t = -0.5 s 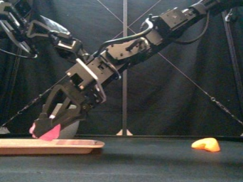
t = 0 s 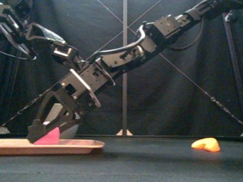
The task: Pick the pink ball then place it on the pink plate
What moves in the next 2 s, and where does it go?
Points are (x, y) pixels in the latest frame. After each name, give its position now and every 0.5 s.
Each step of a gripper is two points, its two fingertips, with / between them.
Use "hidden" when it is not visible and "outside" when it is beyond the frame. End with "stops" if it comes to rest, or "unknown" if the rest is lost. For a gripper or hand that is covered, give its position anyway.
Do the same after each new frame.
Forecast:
left gripper: (63, 40)/(62, 41) (62, 41)/(61, 42) (62, 43)/(61, 44) (61, 44)/(60, 46) (61, 46)/(60, 47)
right gripper: (30, 141)/(43, 139) (84, 75)/(90, 85) (153, 71)/(153, 80) (178, 64)/(173, 75) (197, 59)/(189, 71)

